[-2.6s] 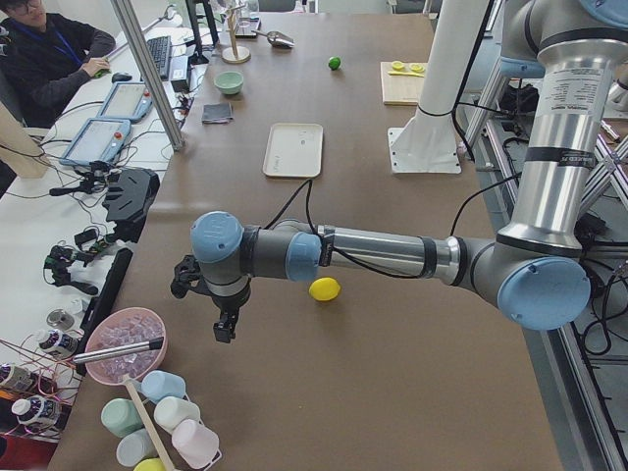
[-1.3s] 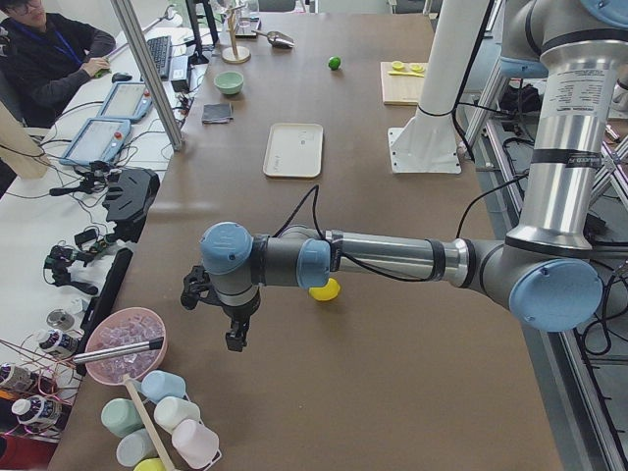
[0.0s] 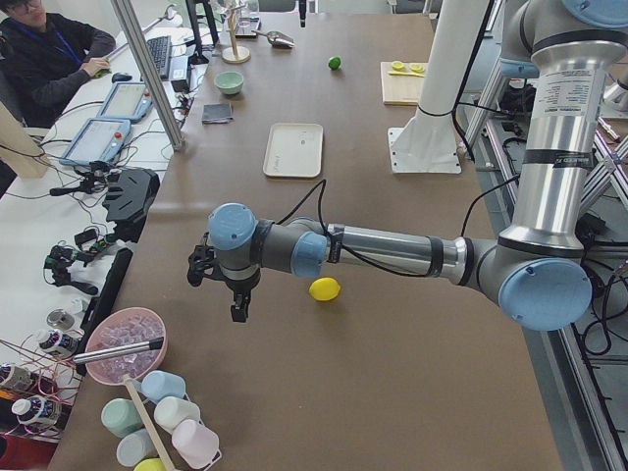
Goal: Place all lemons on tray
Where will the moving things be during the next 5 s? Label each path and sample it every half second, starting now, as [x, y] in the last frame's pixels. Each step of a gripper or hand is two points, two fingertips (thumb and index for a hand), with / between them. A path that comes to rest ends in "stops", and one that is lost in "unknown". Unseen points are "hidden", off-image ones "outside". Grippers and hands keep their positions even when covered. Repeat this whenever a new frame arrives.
robot's left gripper: [243, 316]/[250, 283] [256, 292]/[259, 262] [293, 297]/[292, 267] [311, 296]/[309, 267] [325, 303]/[322, 275] [326, 304]/[323, 277] [325, 300]/[322, 274] [323, 293]/[322, 274] [303, 231]/[298, 214] [296, 186]/[290, 172] [292, 163]/[284, 150]
robot's right gripper: [302, 26]/[302, 18] [302, 39]/[303, 30] [304, 50]/[306, 41] [305, 51]/[307, 43] stops

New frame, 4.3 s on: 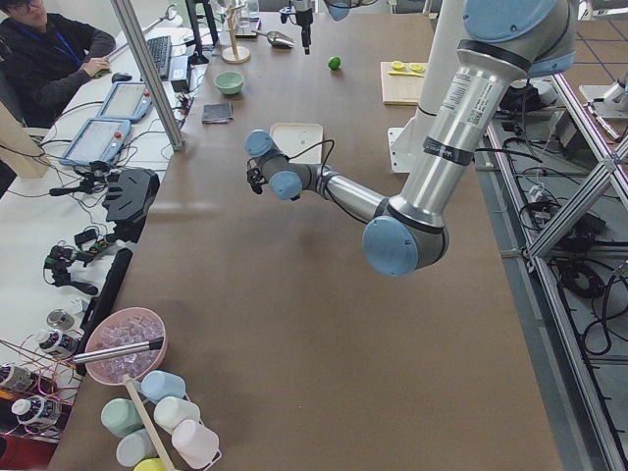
green lemon: [335, 63] [335, 63] [335, 63] [335, 63] [335, 63] [335, 63] [335, 63] [335, 63] [335, 63] [323, 74] [310, 87]
robot's left gripper: [297, 198]/[291, 183] [292, 168]/[286, 155] [288, 161]/[279, 144] [259, 184]/[251, 164] [241, 239]/[241, 216] [240, 255]/[243, 232] stops
robot's right gripper: [306, 54]/[308, 45] [307, 54]/[308, 45] [307, 55]/[308, 46] [310, 54]/[310, 44] [323, 49]/[319, 39] [335, 52]/[329, 43] [339, 60]/[330, 52] [336, 62]/[327, 53] [338, 65]/[329, 57] [333, 70]/[328, 65] [319, 79]/[315, 73]

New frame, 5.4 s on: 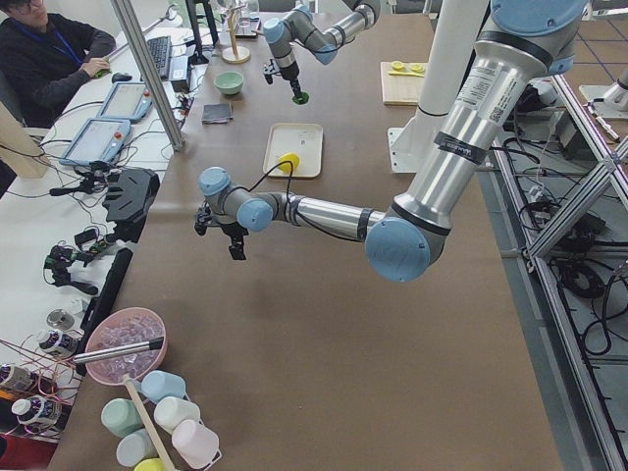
green lemon: [300, 97] [288, 119] [291, 134] stops
white reacher stick with green handle: [136, 39] [136, 39] [136, 39] [136, 39] [136, 39] [136, 39] [136, 39] [135, 37] [121, 35] [101, 35] [92, 36]
hand on the right: [104, 61]/[110, 66] [104, 61]/[110, 66] [104, 61]/[110, 66] [104, 61]/[110, 66] [104, 61]/[110, 66] [104, 61]/[110, 66] [104, 61]/[110, 66] [104, 60]/[109, 65] [100, 57]/[107, 62] [94, 53]/[103, 59] [90, 51]/[99, 57]
robot's left gripper: [243, 259]/[246, 237] [242, 258]/[245, 236] [242, 258]/[245, 235] [240, 256]/[243, 233] [224, 272]/[230, 246] [211, 309]/[221, 279] [224, 336]/[232, 302] [230, 347]/[236, 313] [227, 341]/[233, 306] [223, 337]/[231, 303] [223, 337]/[230, 303]
robot's right gripper: [301, 102]/[299, 95] [284, 124]/[286, 117] [290, 134]/[293, 125] [277, 120]/[282, 108] [281, 59]/[283, 50] [296, 21]/[296, 13] [303, 15]/[303, 7] stops

